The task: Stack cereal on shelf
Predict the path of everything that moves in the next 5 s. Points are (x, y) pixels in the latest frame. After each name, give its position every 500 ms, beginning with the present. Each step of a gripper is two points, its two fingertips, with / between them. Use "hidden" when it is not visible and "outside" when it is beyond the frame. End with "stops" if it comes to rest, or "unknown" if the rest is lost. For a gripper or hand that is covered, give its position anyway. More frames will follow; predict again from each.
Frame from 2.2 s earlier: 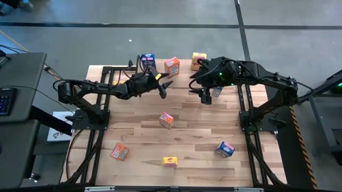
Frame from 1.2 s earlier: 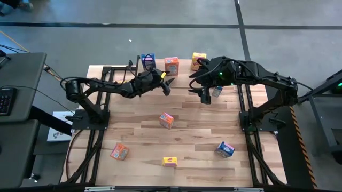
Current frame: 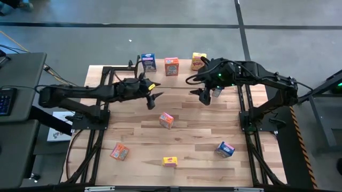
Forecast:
robot's left gripper: (160, 85)/(163, 92) (148, 91)/(150, 99) (142, 98)/(144, 105) (141, 97)/(143, 105) (141, 96)/(143, 104) (142, 96)/(144, 103) (142, 94)/(144, 101) (142, 91)/(145, 98) (143, 90)/(146, 97) (143, 90)/(146, 97) (141, 84)/(146, 90)
robot's right gripper: (191, 92)/(193, 81) (190, 95)/(194, 85) (191, 104)/(197, 95) (208, 123)/(214, 115) (217, 137)/(224, 128) (220, 142)/(227, 134) (222, 147)/(228, 138) (224, 149)/(230, 141) (225, 153)/(231, 145) stops

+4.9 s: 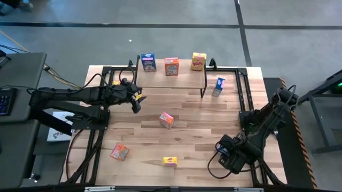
blue cereal box: (225, 150) (225, 150) (225, 150) (226, 150) hidden hidden hidden hidden (184, 112) (180, 108) (179, 106)
robot's left gripper: (142, 88)/(146, 95) (140, 83)/(145, 90) (141, 83)/(146, 91) (143, 85)/(147, 93) (146, 84)/(149, 92) (145, 80)/(149, 88) (146, 81)/(150, 89) (153, 94)/(154, 103) (160, 94)/(161, 102) (169, 98)/(169, 107) (175, 100)/(175, 109)
robot's right gripper: (223, 155)/(229, 147) (223, 154)/(230, 146) (225, 154)/(230, 148) (226, 153)/(229, 149) (225, 149)/(228, 145) (220, 142)/(223, 137) (212, 133)/(213, 128) (201, 125)/(201, 120) (191, 114)/(191, 109) (188, 109)/(188, 103) (187, 107)/(187, 102)

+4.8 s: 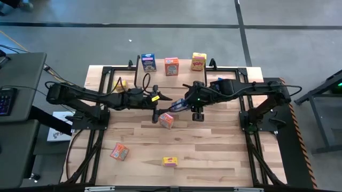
blue cereal box: (179, 106) (179, 107) (180, 107) (179, 106) (179, 106) (178, 106) (178, 106) (178, 105) (178, 105) (177, 105) (174, 94)
robot's left gripper: (173, 100)/(173, 109) (177, 100)/(177, 109) (177, 102)/(177, 111) (178, 101)/(178, 110) (177, 100)/(178, 110) (177, 99)/(178, 110) (178, 100)/(178, 111) (178, 102)/(178, 109) (178, 102)/(178, 109) (177, 101)/(177, 108) (169, 92)/(169, 99)
robot's right gripper: (188, 107)/(188, 101) (187, 108)/(187, 103) (187, 108)/(187, 102) (187, 107)/(187, 102) (187, 107)/(187, 102) (186, 107)/(187, 102) (185, 107)/(185, 102) (185, 107)/(185, 101) (184, 108)/(184, 100) (187, 109)/(187, 98) (191, 102)/(193, 91)

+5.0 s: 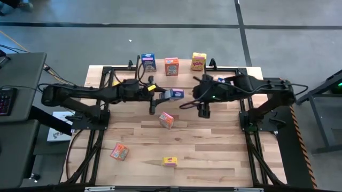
blue cereal box: (174, 94) (159, 83) (152, 76) (152, 74) (152, 73) (152, 72) (149, 73) stops
robot's left gripper: (169, 92)/(169, 99) (155, 81)/(156, 88) (148, 74)/(150, 79) (148, 71)/(150, 76) (148, 70)/(150, 75) (148, 70)/(150, 75) (147, 69)/(150, 75) (146, 68)/(150, 75) (140, 64)/(144, 71) (138, 65)/(142, 72) (146, 80)/(146, 88)
robot's right gripper: (191, 102)/(193, 91) (198, 102)/(201, 92) (196, 105)/(199, 95) stops

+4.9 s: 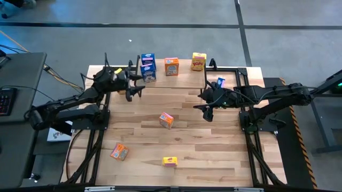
robot's left gripper: (145, 78)/(146, 86) (148, 79)/(150, 87) (148, 78)/(151, 86) (148, 79)/(150, 87) (150, 89)/(150, 98) (149, 93)/(147, 103) (149, 96)/(148, 105) stops
robot's right gripper: (195, 106)/(198, 97) (195, 106)/(198, 97) (195, 106)/(198, 97) (195, 106)/(198, 97) (189, 108)/(191, 99) (178, 110)/(180, 101) (171, 115)/(175, 106) (169, 119)/(172, 110) (168, 121)/(172, 113) stops

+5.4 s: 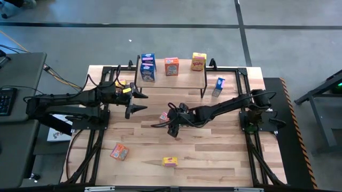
orange cereal box: (167, 121) (166, 120) (165, 118) (168, 102) (170, 86) (173, 79) (172, 78) (172, 76) stops
robot's right gripper: (167, 123)/(171, 116) (168, 122)/(170, 118) (167, 121)/(168, 116) (167, 104)/(167, 97) (173, 89)/(173, 83) (176, 79)/(176, 73) (176, 78)/(175, 73) (176, 77)/(175, 71) (176, 76)/(175, 71) (176, 77)/(175, 71) (176, 77)/(175, 68)

